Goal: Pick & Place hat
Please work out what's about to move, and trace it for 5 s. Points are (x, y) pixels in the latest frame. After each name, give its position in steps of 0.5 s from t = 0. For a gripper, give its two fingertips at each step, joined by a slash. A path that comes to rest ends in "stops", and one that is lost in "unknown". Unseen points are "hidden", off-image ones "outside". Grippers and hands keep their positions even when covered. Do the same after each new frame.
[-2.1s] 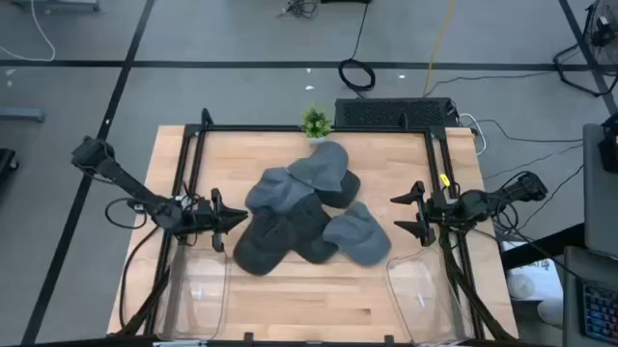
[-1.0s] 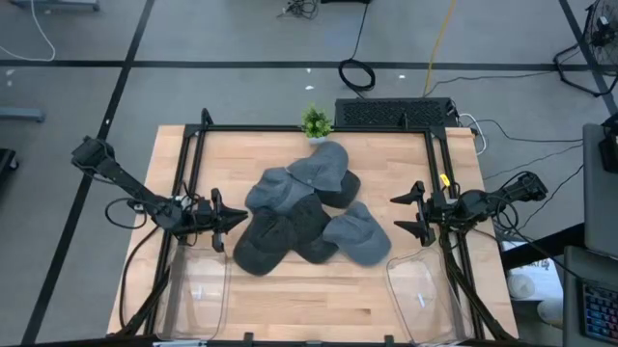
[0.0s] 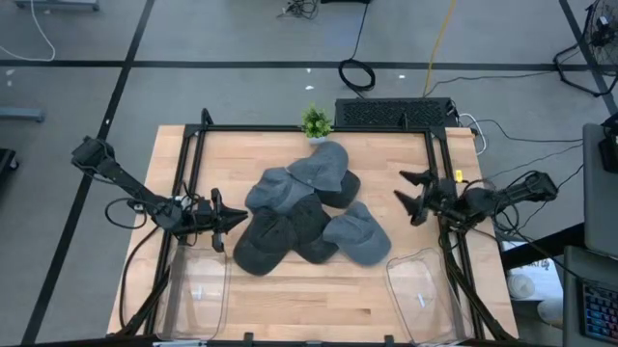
gray baseball cap: (321, 168) (321, 168) (321, 167) (321, 167) (321, 167) (321, 188) (351, 240) (389, 299) (391, 311) (383, 311) (375, 303)
robot's left gripper: (248, 214)/(248, 217) (248, 214)/(248, 217) (248, 214)/(248, 217) (248, 214)/(248, 217) (248, 214)/(248, 217) (248, 214)/(248, 217) (248, 214)/(248, 217) (247, 243)/(246, 246) (247, 233)/(247, 237) (252, 222)/(251, 225) (263, 212)/(263, 214)
robot's right gripper: (390, 191)/(396, 174) (349, 197)/(359, 179) (335, 199)/(340, 181) (332, 181)/(339, 164) (332, 177)/(333, 175) (340, 188)/(340, 188) (373, 257)/(373, 257) (408, 287)/(408, 287) (413, 295)/(413, 295) (404, 296)/(404, 296) (394, 288)/(394, 288)

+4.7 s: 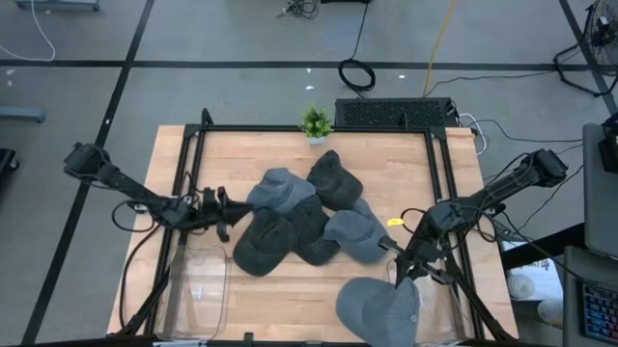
gray baseball cap: (380, 310) (371, 299) (361, 287) (356, 278) (352, 266) (332, 229) (292, 178) (305, 142) (329, 144) (329, 136) (328, 133)
robot's left gripper: (253, 206)/(253, 208) (289, 228)/(289, 234) (327, 257)/(325, 264) (328, 272)/(325, 280) (325, 269)/(325, 270) (306, 240)/(306, 241) (276, 191)/(276, 192) (296, 161)/(296, 162) (319, 167)/(319, 167) (313, 159)/(314, 160) (313, 159)/(314, 159)
robot's right gripper: (398, 293)/(398, 293) (383, 277)/(383, 277) (380, 269)/(380, 269) (376, 266)/(376, 266) (370, 258)/(367, 255) (360, 192)/(364, 181) (360, 186)/(366, 177) (345, 195)/(348, 185) (345, 182)/(347, 177) (363, 169)/(369, 164) (345, 167)/(344, 162)

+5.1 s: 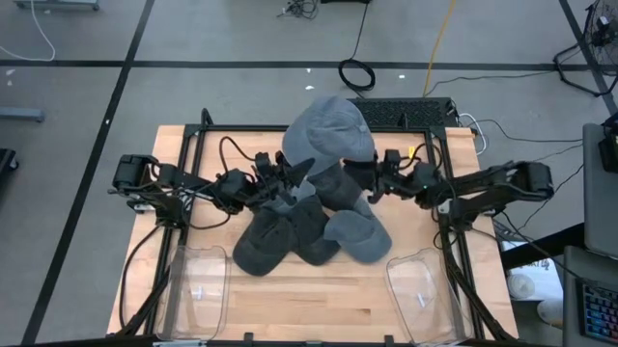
gray baseball cap: (328, 133) (329, 135) (327, 137) (326, 137) (330, 142) (331, 153) (336, 188) (339, 208) (335, 216) (318, 212) (267, 215)
robot's left gripper: (314, 159)/(314, 160) (315, 162)/(315, 162) (314, 163)/(315, 163) (313, 163)/(313, 163) (315, 168)/(315, 168) (320, 174)/(320, 178) (317, 194)/(318, 213) (317, 208)/(316, 221) (318, 218)/(315, 225) (307, 222)/(307, 222) (254, 235)/(254, 235)
robot's right gripper: (344, 166)/(344, 161) (328, 167)/(327, 162) (325, 184)/(325, 183) (331, 179)/(329, 165) (334, 169)/(331, 156) (333, 176)/(332, 175) (336, 200)/(336, 200) (347, 225)/(346, 224) (345, 229)/(344, 228) (346, 229)/(339, 218) (358, 224)/(351, 211)

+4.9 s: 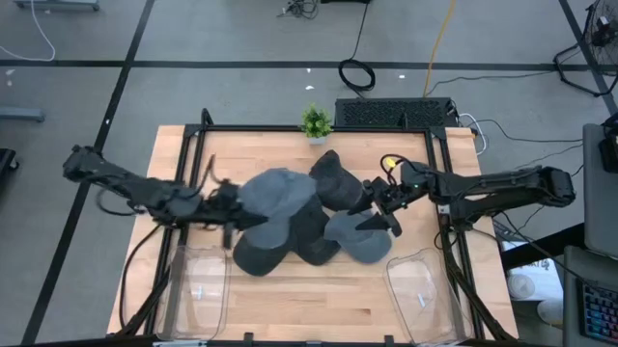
gray baseball cap: (275, 204) (234, 257) (206, 280) (210, 287) (211, 275) (213, 270) (213, 269) (211, 265) (206, 258) (203, 253) (203, 253)
robot's left gripper: (266, 222)/(266, 222) (221, 276)/(221, 277) (195, 297)/(195, 298) (200, 300)/(200, 301) (201, 284)/(201, 284) (205, 287)/(205, 289) (205, 280)/(204, 291) (210, 252)/(210, 263) (201, 231)/(209, 237) (201, 221)/(211, 227) (204, 226)/(212, 233)
robot's right gripper: (356, 227)/(349, 214) (363, 220)/(357, 207) (369, 220)/(361, 207) stops

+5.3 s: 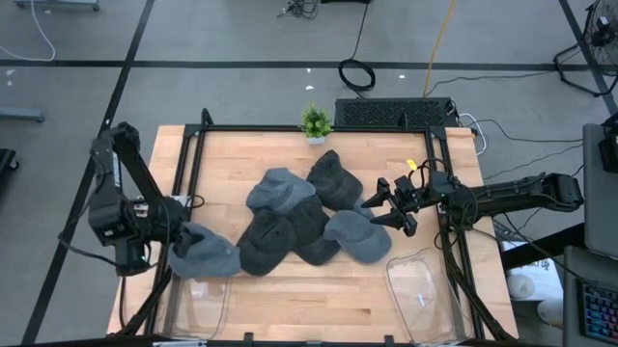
gray baseball cap: (203, 253) (202, 251) (208, 261) (209, 278) (206, 304) (212, 292) (221, 279) (217, 279) (214, 278) (246, 254) (279, 230)
robot's left gripper: (195, 226)/(204, 234) (195, 222)/(203, 231) (194, 249)/(202, 258) (205, 286)/(205, 286) (206, 299)/(206, 299) (215, 286)/(215, 286) (224, 276)/(224, 276) (223, 289)/(223, 289) (212, 267)/(212, 267) (250, 248)/(250, 248) (281, 241)/(281, 242)
robot's right gripper: (370, 219)/(361, 206) (370, 219)/(361, 206) (370, 219)/(361, 206) (370, 219)/(361, 206) (370, 219)/(362, 206) (382, 208)/(371, 193) (381, 205)/(371, 191) (379, 206)/(368, 193) (377, 207)/(367, 193) (379, 220)/(368, 206) (373, 233)/(363, 217)

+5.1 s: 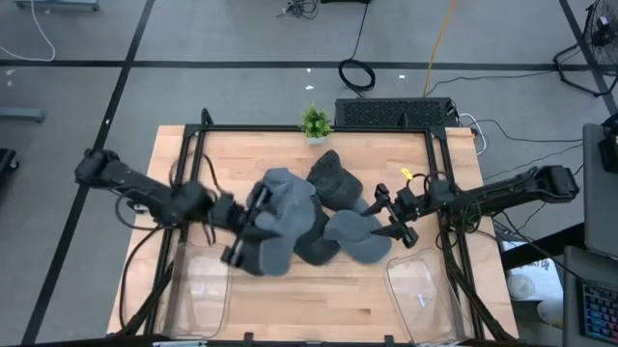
gray baseball cap: (283, 227) (308, 231) (323, 235) (321, 238) (323, 242) (332, 244) (359, 251) (402, 274) (412, 286) (407, 290) (406, 288)
robot's left gripper: (284, 232)/(284, 232) (316, 222)/(316, 222) (316, 233)/(316, 233) (315, 234)/(315, 234) (323, 230)/(323, 230) (323, 227)/(321, 228) (308, 203)/(304, 208) (308, 196)/(305, 201) stops
robot's right gripper: (369, 230)/(360, 214) (357, 229)/(350, 214) (347, 226)/(339, 210) (328, 240)/(316, 223) (345, 264)/(332, 249) (346, 268)/(346, 268) (377, 262)/(377, 262) (431, 302)/(431, 301) (433, 310)/(433, 310) (425, 307)/(424, 304) (430, 299)/(429, 287)

